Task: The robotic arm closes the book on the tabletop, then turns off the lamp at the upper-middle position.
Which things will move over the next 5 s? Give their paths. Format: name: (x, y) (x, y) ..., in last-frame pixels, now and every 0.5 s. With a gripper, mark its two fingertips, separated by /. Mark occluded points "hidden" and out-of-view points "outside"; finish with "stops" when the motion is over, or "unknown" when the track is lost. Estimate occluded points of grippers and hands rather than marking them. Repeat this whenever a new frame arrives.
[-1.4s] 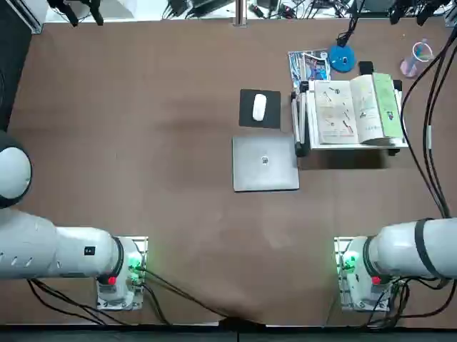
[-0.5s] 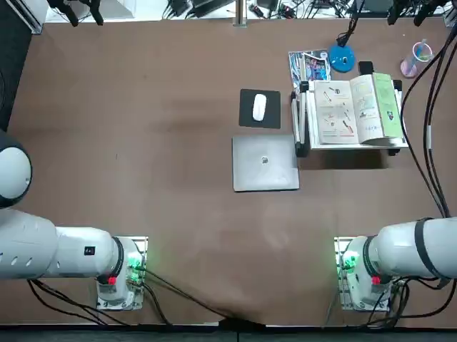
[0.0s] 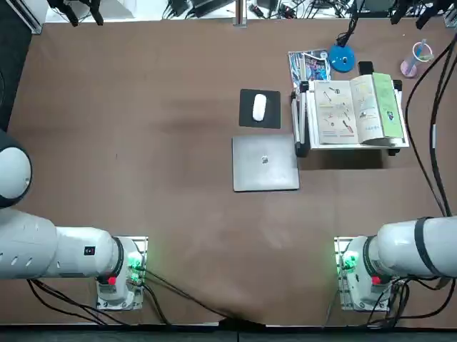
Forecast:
right gripper: (393, 24)/(418, 28) (399, 30)/(420, 39) (406, 36)/(422, 49) (412, 43)/(424, 59) (407, 54)/(415, 71) (402, 66)/(406, 83) (397, 72)/(398, 88) (391, 73)/(393, 87) (388, 76)/(390, 89) stops

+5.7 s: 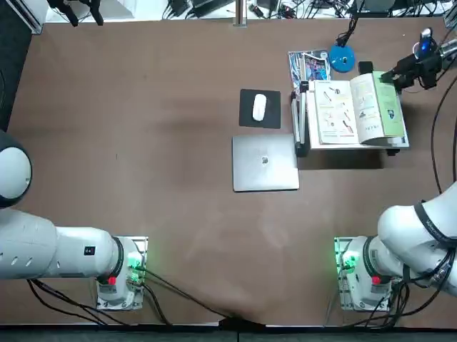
green illustrated book: (358, 110) (359, 108) (354, 107) (349, 106) (345, 106) (341, 107) (338, 107) stops
right gripper: (381, 78)/(382, 81) (378, 70)/(379, 73) (369, 67)/(371, 70) (361, 64)/(363, 67) (353, 64)/(355, 67) (345, 66)/(347, 68) (337, 68)/(339, 70) (329, 73)/(335, 74) (330, 73)/(336, 74) (335, 73)/(343, 72) (329, 63)/(344, 62)

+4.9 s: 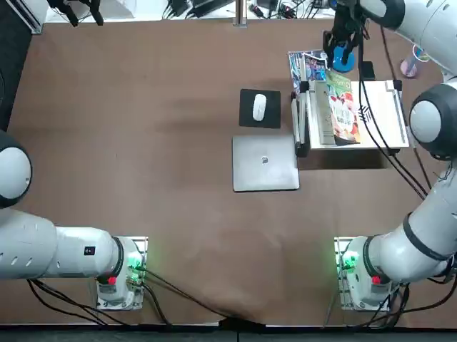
right gripper: (329, 68)/(344, 65) (329, 39)/(342, 46) (338, 41)/(342, 44) (339, 42)/(342, 44) (339, 44)/(342, 46) (338, 49)/(341, 50) (338, 53)/(341, 55) (340, 57)/(343, 58) (342, 59)/(345, 60) stops

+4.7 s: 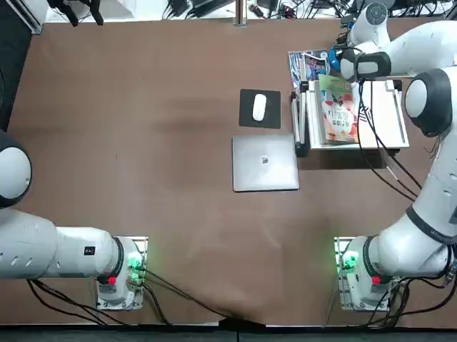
right gripper: (343, 61)/(346, 62) (343, 61)/(346, 62) (343, 61)/(346, 63) (339, 60)/(342, 61) (331, 53)/(335, 55) (330, 41)/(336, 44) (336, 25)/(347, 28) (341, 17)/(354, 19) outside outside (388, 24)/(415, 26)

